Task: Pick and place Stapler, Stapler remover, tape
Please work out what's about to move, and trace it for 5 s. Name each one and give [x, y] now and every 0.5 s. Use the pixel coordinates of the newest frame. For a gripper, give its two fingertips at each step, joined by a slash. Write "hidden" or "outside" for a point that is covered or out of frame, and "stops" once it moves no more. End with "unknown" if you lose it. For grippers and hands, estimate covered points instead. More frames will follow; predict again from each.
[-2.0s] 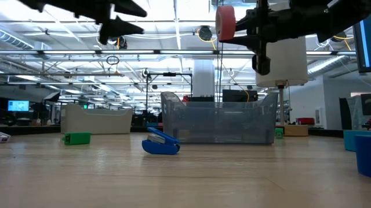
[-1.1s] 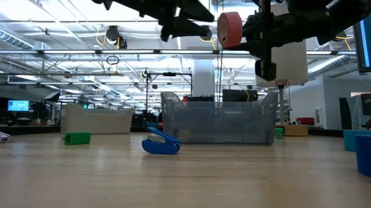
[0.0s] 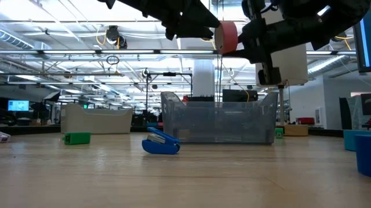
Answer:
pink tape roll: [226, 38] [224, 34] [222, 32] [219, 32] [211, 36] [195, 46] [143, 67] [101, 92] [89, 106] [86, 113] hidden
robot's left gripper: [213, 32]/[220, 22] [211, 37]/[216, 30] [208, 40]/[214, 34] [211, 34]/[217, 28] [214, 30]/[216, 27] [199, 48]/[199, 47] [132, 70]/[133, 70] [94, 93]/[96, 93] [80, 104]/[82, 105] [74, 115]/[75, 116] [73, 116]/[74, 117]
robot's right gripper: [222, 51]/[222, 54] [217, 54]/[218, 57] [218, 44]/[219, 47] [212, 49]/[213, 52] [210, 52]/[211, 55] [211, 49]/[213, 62] [209, 41]/[210, 55] stops

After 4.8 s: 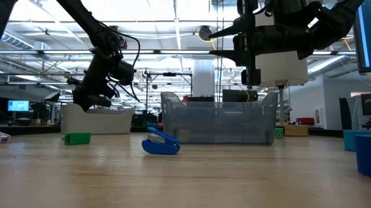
robot's left gripper: [73, 116]/[75, 117] [72, 115]/[74, 117] [70, 115]/[74, 119] [84, 98]/[89, 101] [119, 88]/[122, 89] [147, 69]/[151, 67] [132, 50]/[135, 43] [126, 45]/[129, 36] stops
robot's right gripper: [209, 39]/[210, 52] [209, 39]/[210, 52] [209, 39]/[210, 52] [209, 39]/[210, 52] [212, 34]/[213, 48] [223, 7]/[221, 22] [274, 35]/[274, 48] [361, 84]/[361, 94] outside outside outside

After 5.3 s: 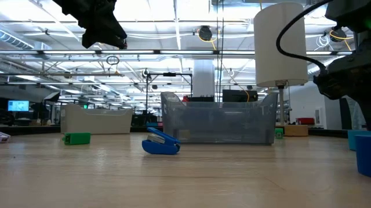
light blue tape roll: [364, 141] [364, 141] [336, 80] [259, 31] [225, 25] [206, 22] [188, 18] [181, 22] [136, 80] [108, 99] hidden
robot's left gripper: [126, 45]/[128, 38] [126, 45]/[129, 38] [126, 44]/[130, 36] [161, 20]/[162, 8] [186, 10]/outside [192, 12]/outside [191, 13]/outside [187, 12]/[187, 9] [143, 79]/[144, 78] [114, 102]/[116, 102] [111, 119]/[113, 119]
robot's right gripper: outside outside [354, 114]/[355, 117] [244, 32]/[244, 35] [223, 37]/[224, 39] [201, 31]/[202, 34] [186, 29]/[186, 32] [185, 22]/[186, 34] [197, 5]/[194, 27] [195, 7]/[193, 28] [192, 12]/[191, 32]

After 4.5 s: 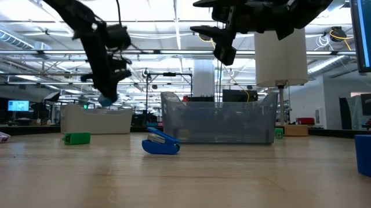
robot's left gripper: [114, 102]/[116, 102] [111, 119]/[113, 119] [114, 120]/[117, 121] [113, 121]/[116, 122] [113, 121]/[116, 122] [114, 120]/[117, 122] [112, 119]/[119, 122] [116, 109]/[124, 110] [131, 68]/[139, 65] [141, 38]/[146, 28] [146, 29]/[151, 19]
robot's right gripper: [195, 7]/[193, 28] [192, 12]/[191, 32] [192, 11]/[191, 32] [193, 10]/[192, 31] [193, 9]/[192, 31] [193, 9]/[192, 31] [194, 8]/[193, 30] outside/[248, 6] [353, 8]/[365, 31] outside outside

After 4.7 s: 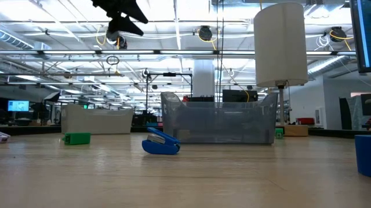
red tape roll: hidden hidden hidden hidden hidden hidden hidden hidden [239, 1] [228, 20] [214, 17]
robot's left gripper: [144, 33]/[149, 23] [146, 29]/[151, 19] [146, 30]/[150, 19] [146, 29]/[150, 18] [146, 29]/[150, 18] [146, 29]/[150, 17] [148, 24]/[152, 9] outside outside [217, 12]/outside [219, 21]/outside
robot's right gripper: outside outside outside outside outside outside outside outside outside [227, 7]/[226, 11] [213, 3]/[213, 6]

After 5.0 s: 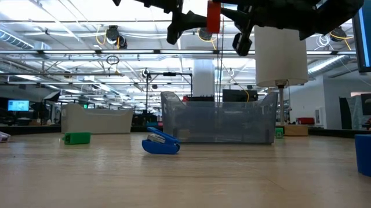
red tape roll: [214, 17] [211, 20] [208, 24] [196, 31] [149, 49] [118, 67] [111, 86] [104, 106] hidden hidden hidden
robot's left gripper: [219, 21]/outside [219, 13]/[220, 7] [209, 31]/[210, 27] [202, 26]/[203, 22] [163, 49]/[164, 47] [119, 72]/[121, 72] [109, 104]/[110, 104] [103, 118]/[105, 118] [103, 118]/[105, 118] [95, 124]/[96, 125] [97, 122]/[103, 125]
robot's right gripper: [213, 3]/[213, 6] [213, 3]/[212, 8] outside/[214, 18] [216, 11]/[214, 34] [224, 53]/[229, 73] [218, 24]/[220, 45] [218, 14]/[218, 36] stops

